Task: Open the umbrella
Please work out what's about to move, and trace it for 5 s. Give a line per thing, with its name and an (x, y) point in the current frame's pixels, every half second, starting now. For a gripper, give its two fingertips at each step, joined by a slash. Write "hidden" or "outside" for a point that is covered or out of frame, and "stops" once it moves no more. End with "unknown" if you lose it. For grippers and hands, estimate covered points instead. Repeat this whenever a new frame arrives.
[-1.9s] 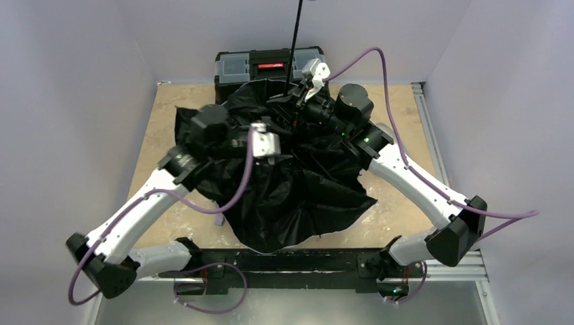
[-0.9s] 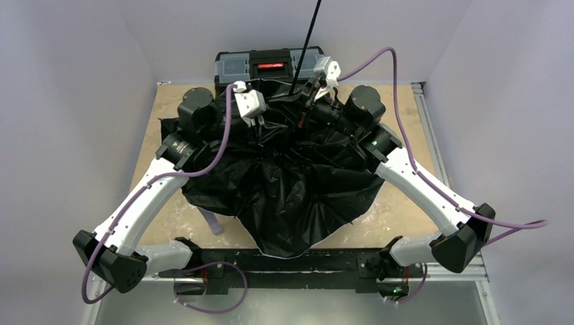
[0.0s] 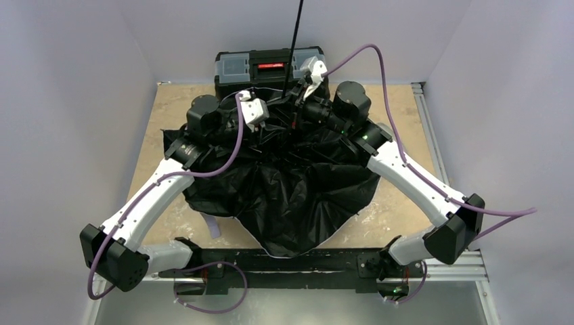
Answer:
lavender umbrella with black lining: (274, 166) (272, 166) (265, 163) (253, 151) (255, 156) (259, 159) (262, 159) (264, 157) (266, 157) (271, 159) (270, 152)
robot's left gripper: (282, 123)/(284, 128) (279, 123)/(281, 128) (276, 120)/(278, 127) (273, 111)/(277, 121) (273, 99)/(279, 113) (276, 100)/(280, 109) (278, 106)/(282, 114) (282, 111)/(284, 116) (282, 111)/(285, 116) (280, 116)/(283, 121) (277, 119)/(282, 127)
robot's right gripper: (265, 104)/(267, 102) (263, 102)/(265, 100) (262, 104)/(263, 102) (270, 86)/(271, 84) (266, 96)/(267, 94) (265, 99)/(266, 96) (268, 97)/(269, 95) (269, 93)/(271, 91) (270, 94)/(272, 92) (269, 97)/(270, 95) (269, 90)/(271, 88)

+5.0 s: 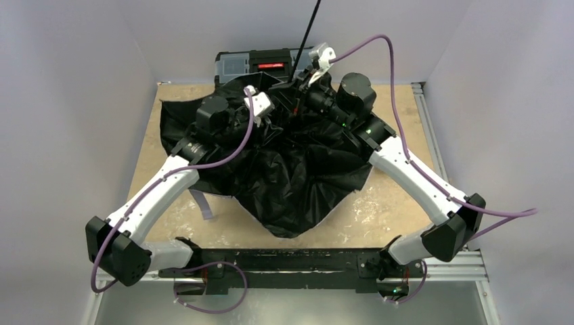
lavender umbrella with black lining: (270, 151) (260, 150) (249, 153) (242, 140) (243, 145) (247, 148) (253, 155) (258, 153) (254, 148) (246, 141) (260, 157)
robot's left gripper: (275, 121)/(281, 129) (262, 119)/(277, 142) (254, 115)/(268, 144) (267, 108)/(280, 141) (273, 114)/(278, 126) (275, 113)/(280, 124) (279, 125)/(281, 130) (278, 121)/(280, 126) (270, 119)/(272, 124) (274, 110)/(281, 127) (275, 98)/(280, 109)
robot's right gripper: (269, 88)/(271, 86) (268, 91)/(270, 89) (265, 99)/(266, 97) (268, 95)/(270, 93) (267, 102)/(268, 99) (265, 103)/(267, 101) (261, 97)/(273, 76) (276, 56)/(277, 54) (265, 58)/(266, 56) (277, 52)/(279, 50) (268, 69)/(269, 67)

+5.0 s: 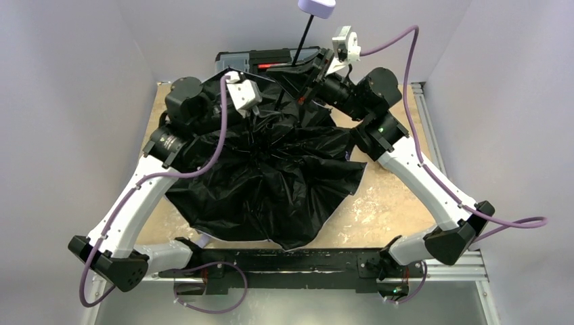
lavender umbrella with black lining: (261, 159) (252, 149) (242, 138) (233, 128) (222, 121) (211, 107) (183, 81) (162, 66) (146, 57) (137, 53) (141, 47)
robot's left gripper: (276, 100)/(280, 111) (277, 115)/(278, 118) (268, 108)/(270, 114) (261, 111)/(263, 116) (257, 106)/(258, 108) (249, 90)/(250, 92) (233, 52)/(234, 55) (227, 44)/(228, 46) (232, 47)/(232, 48) (227, 24)/(226, 25) (237, 15)/(237, 16)
robot's right gripper: (268, 69)/(269, 67) (263, 69)/(264, 67) (258, 54)/(259, 52) (261, 51)/(263, 49) (262, 48)/(263, 46) (294, 83)/(313, 51) (304, 88)/(326, 72) (305, 92)/(329, 74) (294, 95)/(312, 70) (290, 122)/(298, 95) (282, 144)/(286, 119)

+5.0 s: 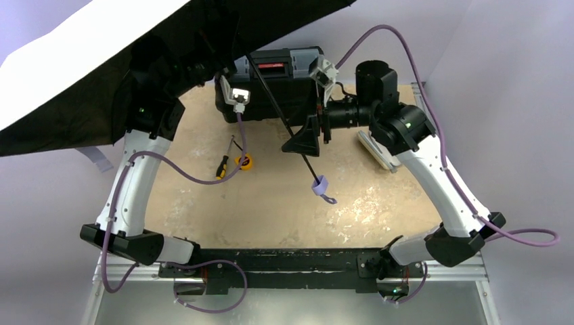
lavender umbrella with black lining: (141, 47) (130, 41) (133, 30) (146, 24) (181, 32) (180, 38) (146, 60) (127, 68) (149, 62) (181, 53) (182, 67)
robot's left gripper: (238, 14)/(237, 15) outside outside outside outside outside (222, 7)/(220, 12) (238, 49)/(237, 53) (246, 44)/(245, 45) (266, 66)/(266, 67) (270, 74)/(270, 76)
robot's right gripper: (282, 146)/(286, 123) (290, 152)/(291, 149) (294, 144)/(295, 142) (296, 138)/(298, 136) (302, 142)/(304, 139) (300, 140)/(302, 137) (283, 146)/(285, 144) (284, 118)/(286, 117) (286, 137)/(293, 125) (270, 116)/(274, 105) (263, 115)/(264, 114)

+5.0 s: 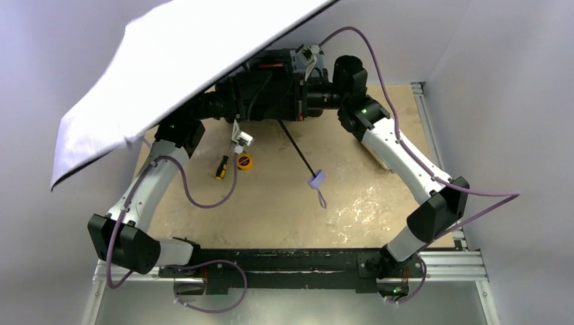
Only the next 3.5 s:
lavender umbrella with black lining: (182, 68) (202, 34) (299, 5) (363, 14) (367, 55) (349, 120) stops
robot's left gripper: (271, 73)/(271, 77) (263, 67)/(263, 73) (250, 74)/(251, 88) (246, 76)/(248, 93) (246, 81)/(246, 99) (242, 98)/(242, 119) (221, 100)/(236, 129) (186, 125)/(213, 135)
robot's right gripper: (264, 114)/(264, 113) (293, 59)/(294, 59) (340, 28)/(342, 28) (354, 63)/(356, 64) (348, 90)/(370, 95) (344, 117)/(369, 116) (335, 138)/(359, 126) (339, 171)/(363, 150)

